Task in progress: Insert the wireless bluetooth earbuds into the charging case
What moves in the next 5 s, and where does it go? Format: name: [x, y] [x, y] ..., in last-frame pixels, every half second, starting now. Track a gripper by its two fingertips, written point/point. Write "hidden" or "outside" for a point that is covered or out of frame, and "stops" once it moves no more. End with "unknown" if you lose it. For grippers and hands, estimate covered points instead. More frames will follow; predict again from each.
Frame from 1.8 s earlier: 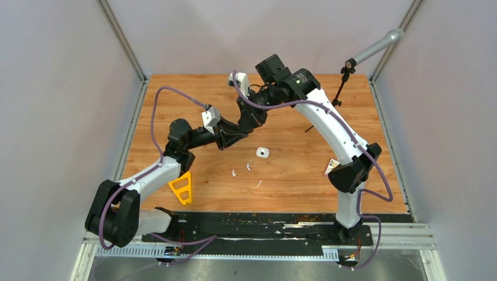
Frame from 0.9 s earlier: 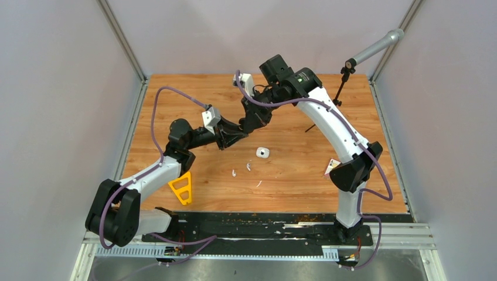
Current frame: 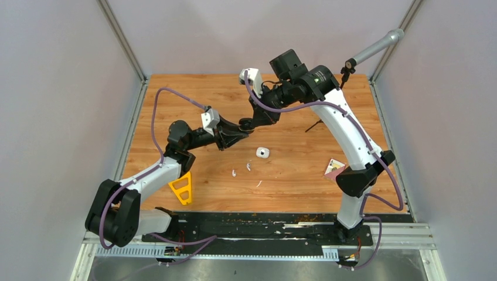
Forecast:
robot's right gripper: [253, 125]/[254, 124] [250, 127]/[251, 126] [248, 128]/[248, 127] [247, 124]/[248, 119] [253, 133]/[258, 114] [251, 146]/[252, 129] [252, 146]/[255, 128] [260, 130]/[266, 113] [257, 142]/[257, 125] [255, 144]/[256, 124] [273, 131]/[281, 113]

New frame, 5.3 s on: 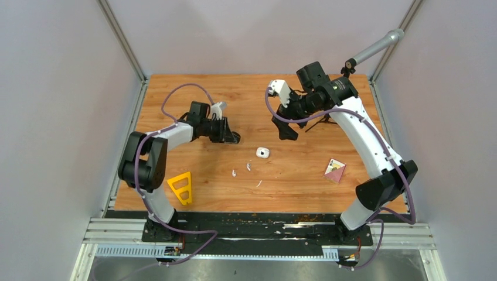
white charging case: [262, 153] [262, 153] [262, 153] [262, 153] [262, 153] [262, 153] [262, 153] [261, 149] [259, 139] hidden hidden
robot's left gripper: [234, 142]/[237, 141] [228, 147]/[237, 144] [205, 133]/[218, 132] [199, 118]/[217, 120] [205, 125]/[221, 127] [206, 127]/[221, 129] [207, 127]/[222, 130] [211, 132]/[223, 135] [229, 137]/[236, 142] [241, 133]/[246, 136] [247, 133]/[248, 134]
robot's right gripper: [281, 138]/[290, 118] [284, 140]/[293, 120] [277, 153]/[281, 134] [260, 161]/[264, 146] [261, 160]/[264, 145] [262, 162]/[265, 149] [264, 160]/[266, 150] [264, 159]/[266, 150] [256, 141]/[257, 130] [249, 144]/[250, 132] [247, 138]/[248, 127]

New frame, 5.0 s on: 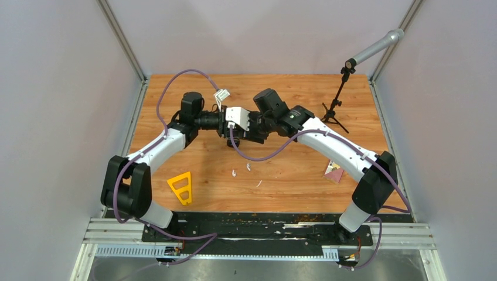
white charging case: hidden hidden [245, 132] [251, 134] [252, 134] stops
robot's left gripper: [247, 133]/[248, 134] [248, 132]/[249, 134] [244, 132]/[245, 138] [253, 135]/[254, 141] [255, 134]/[256, 140] [254, 134]/[255, 143] [255, 136]/[255, 142] stops
robot's right gripper: [247, 139]/[248, 127] [250, 143]/[252, 123] [262, 137]/[262, 124] [256, 143]/[256, 131] [257, 137]/[257, 132] stops

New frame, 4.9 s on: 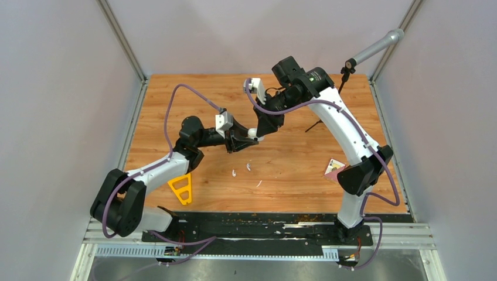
robot's right gripper: [258, 135]/[259, 131] [257, 133]/[259, 129] [258, 132]/[259, 128] [258, 132]/[259, 128] [258, 130]/[261, 124] [260, 124]/[262, 118] [261, 117]/[265, 109] [264, 127]/[268, 115] [258, 133]/[261, 122] [260, 125]/[264, 116] [260, 122]/[264, 111]

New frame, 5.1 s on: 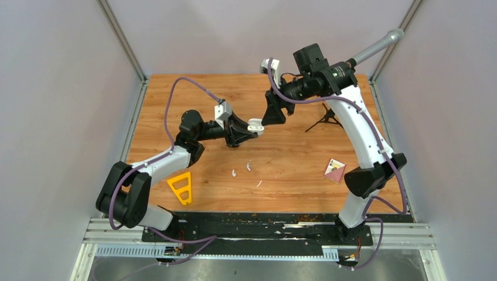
white charging case: [256, 127] [235, 109] [215, 101] [211, 101] [210, 101] [210, 101] [210, 102] [210, 102] [211, 102] [220, 102] [233, 100]
white earbud: [249, 166] [249, 166] [249, 166] [249, 166] [249, 166] [249, 166] [249, 166] [249, 168] [251, 158] [259, 124] [249, 92]
robot's left gripper: [257, 130]/[258, 135] [238, 115]/[239, 118] [218, 106]/[220, 109] [212, 106]/[215, 109] [212, 106]/[215, 110] [212, 106]/[215, 109] [212, 107]/[215, 111] [212, 108]/[215, 111] [213, 107]/[216, 111] [221, 107]/[224, 110] [236, 106]/[238, 109]
robot's right gripper: [263, 123]/[267, 112] [278, 143]/[280, 136] [258, 155]/[261, 151] [245, 155]/[245, 150] [250, 166]/[254, 161] [248, 166]/[251, 162] [246, 166]/[249, 163] [247, 166]/[249, 165] [248, 157]/[250, 156] [258, 119]/[259, 117] [249, 86]/[251, 84]

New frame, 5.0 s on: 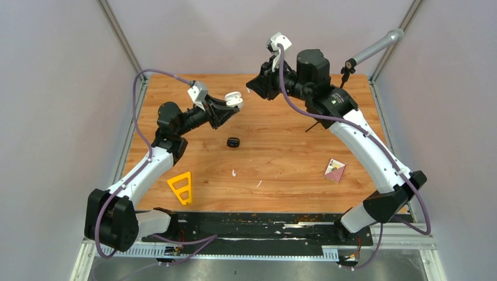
white charging case: [234, 99] [234, 94] [232, 91] [233, 92] [234, 92] [234, 90] [234, 87] [234, 85] stops
white earbud: [249, 89] [235, 88] hidden hidden hidden hidden hidden hidden hidden hidden hidden
robot's left gripper: [236, 105]/[239, 108] [238, 98]/[240, 102] [238, 94]/[241, 98] [239, 96]/[241, 99] [239, 96]/[242, 99] [240, 96]/[242, 99] [240, 93]/[242, 97] [240, 91]/[242, 94] stops
robot's right gripper: [247, 84]/[249, 82] [233, 82]/[236, 81] [228, 80]/[231, 78] [228, 86]/[231, 84] [229, 87]/[231, 85] [231, 87]/[234, 85] [227, 83]/[230, 81] [227, 81]/[230, 78] stops

